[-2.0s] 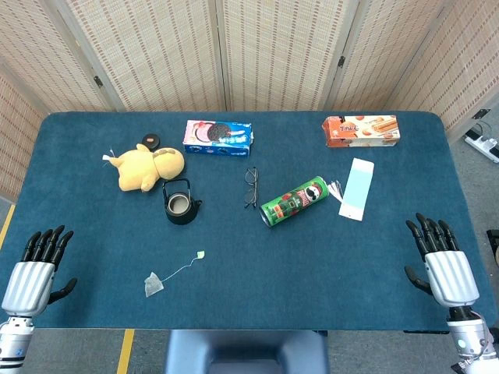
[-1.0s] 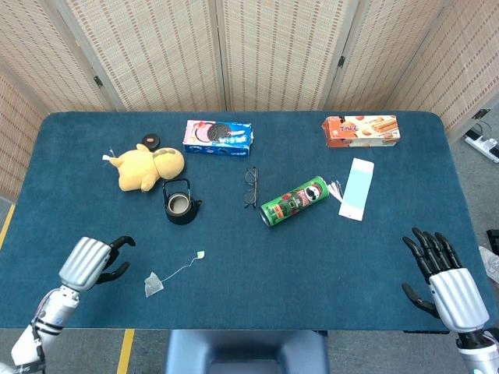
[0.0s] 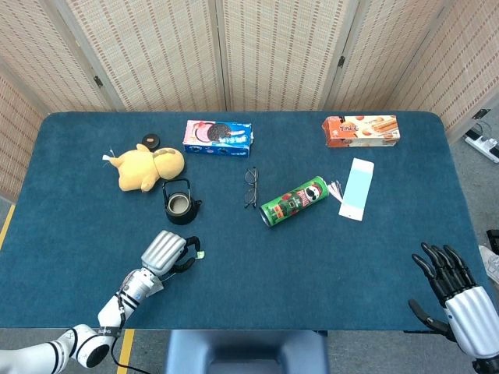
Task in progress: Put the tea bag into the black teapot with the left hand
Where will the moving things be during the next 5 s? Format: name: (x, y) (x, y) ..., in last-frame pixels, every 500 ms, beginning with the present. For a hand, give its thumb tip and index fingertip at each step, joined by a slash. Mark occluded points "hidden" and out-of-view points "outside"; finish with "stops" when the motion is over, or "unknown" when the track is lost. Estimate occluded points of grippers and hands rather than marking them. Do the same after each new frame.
white tea bag with string and tag: (154, 284) (154, 284) (154, 284) (154, 284) (154, 284) (154, 284) (154, 284) (155, 283) (163, 266) (199, 218) (187, 215)
left robot hand: (194, 259)/(198, 250) (203, 262)/(209, 251) (204, 261)/(210, 249) (203, 259)/(207, 250) (200, 257)/(202, 251) (197, 255)/(198, 252) (195, 253)/(195, 249) (191, 245)/(190, 242) (183, 226)/(182, 221) (177, 215)/(177, 210) (179, 188)/(179, 182)

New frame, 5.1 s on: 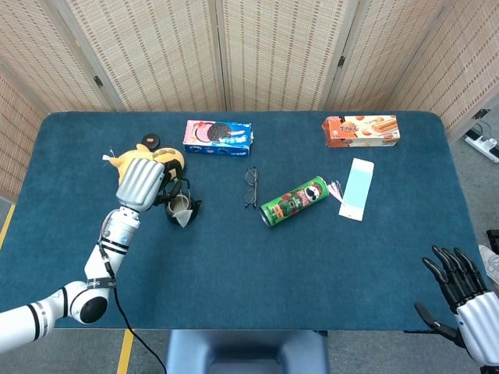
white tea bag with string and tag: (182, 217) (187, 206) (190, 206) (178, 197) (178, 201) stops
left robot hand: (180, 182)/(180, 176) (178, 176)/(178, 172) (171, 175)/(171, 171) (167, 173)/(166, 169) (168, 196)/(167, 192) (170, 234)/(170, 230) (171, 252)/(176, 235) (170, 256)/(178, 226) (169, 248)/(177, 215) (168, 232)/(176, 201) (169, 232)/(177, 204)
right robot hand: (416, 304)/(423, 259) (421, 301)/(430, 255) (422, 302)/(433, 257) (423, 300)/(435, 255) (419, 304)/(428, 260) (412, 309)/(418, 265) (411, 311)/(416, 267) (410, 310)/(415, 267) (410, 309)/(416, 266) (413, 309)/(420, 266) (415, 308)/(422, 265)

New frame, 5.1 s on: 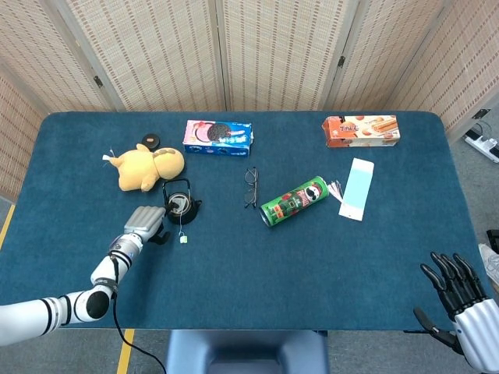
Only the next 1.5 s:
left robot hand: (169, 233)/(177, 206) (168, 231)/(176, 203) (139, 235)/(146, 201) (85, 277)/(84, 242)
right robot hand: (415, 308)/(422, 265) (415, 308)/(423, 265) (412, 306)/(418, 261) (405, 297)/(407, 252)

